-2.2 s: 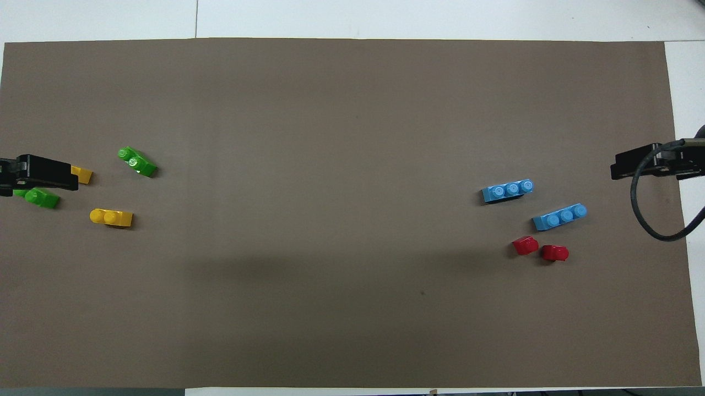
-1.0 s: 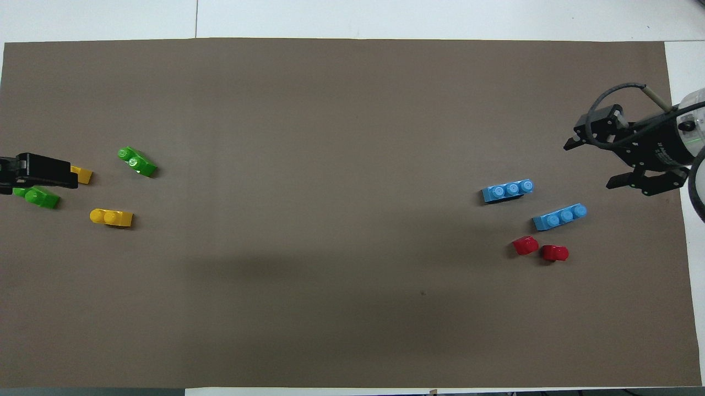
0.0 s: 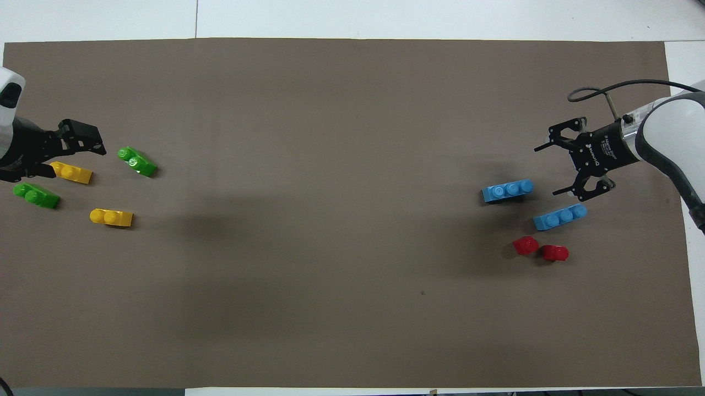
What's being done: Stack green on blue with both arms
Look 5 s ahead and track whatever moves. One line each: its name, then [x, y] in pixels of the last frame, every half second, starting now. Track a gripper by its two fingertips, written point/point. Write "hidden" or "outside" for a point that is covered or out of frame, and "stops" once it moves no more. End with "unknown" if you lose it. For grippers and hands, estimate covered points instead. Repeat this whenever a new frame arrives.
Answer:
green toy brick: [138, 162] [138, 162] [138, 162] [138, 162] [138, 162] [136, 159] [126, 151] [135, 147] [183, 153] [201, 160] [249, 181]
blue toy brick: [508, 190] [508, 190] [508, 190] [508, 190] [508, 190] [506, 187] [476, 171] [413, 162] [324, 181] [312, 197] [317, 206]
robot's left gripper: [97, 149]/[49, 170] [115, 134]/[81, 165] [128, 129]/[107, 164] [140, 136]/[121, 169] [142, 138]/[123, 171] [138, 147]/[130, 161] [126, 141]/[118, 153] [133, 134]/[126, 149] [184, 146]/[180, 163] [192, 151]/[190, 169] [242, 174]/[244, 191]
robot's right gripper: [554, 191]/[536, 151] [546, 189]/[534, 150] [543, 195]/[532, 156] [536, 200]/[526, 162] [528, 198]/[519, 163] [521, 189]/[517, 174] [520, 162]/[516, 147] [422, 165]/[418, 147] [343, 188]/[343, 171] [327, 206]/[328, 191] [332, 213]/[333, 198]

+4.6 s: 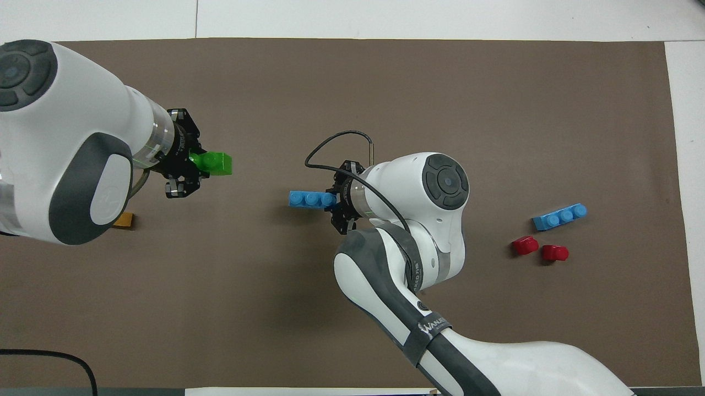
green toy brick: [209, 163] [266, 188] [291, 197] [297, 200] [307, 207] [311, 209] stops
blue toy brick: [313, 200] [319, 208] [322, 211] stops
robot's left gripper: [202, 155]/[202, 173] [259, 182]/[262, 198] [284, 191]/[287, 207] [291, 194]/[294, 209] [302, 203]/[305, 217] [304, 203]/[307, 217] [305, 205]/[308, 220] [306, 207]/[308, 221] [299, 197]/[304, 231] [268, 172]/[270, 215] [204, 144]/[194, 187]
robot's right gripper: [328, 208]/[329, 193] [334, 215]/[334, 201] [336, 217]/[335, 203] [337, 219]/[336, 205] [338, 220]/[338, 206] [338, 220]/[338, 206] [338, 220]/[338, 206] [337, 221]/[336, 207] [342, 226]/[341, 197] [392, 205]/[390, 164] [523, 187]/[495, 149]

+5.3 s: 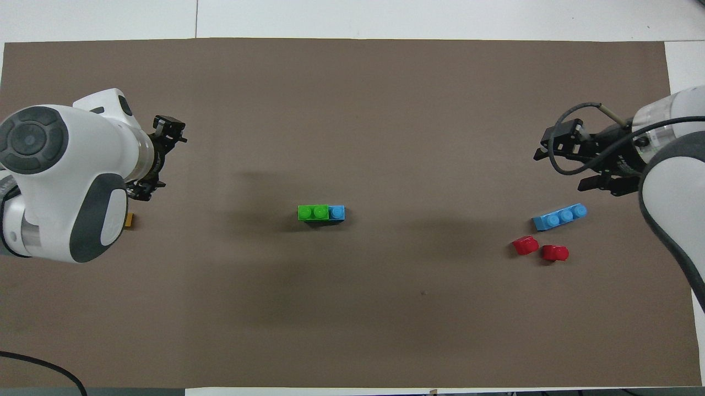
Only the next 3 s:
robot's left gripper: [178, 139]/[159, 180] [136, 136]/[96, 162] [99, 144]/[45, 155] [73, 154]/[11, 162] [75, 157]/[13, 159] stops
robot's right gripper: [580, 184]/[538, 156] [659, 191]/[599, 182] [667, 170]/[605, 162] [673, 162]/[613, 155] [677, 162]/[616, 155] stops

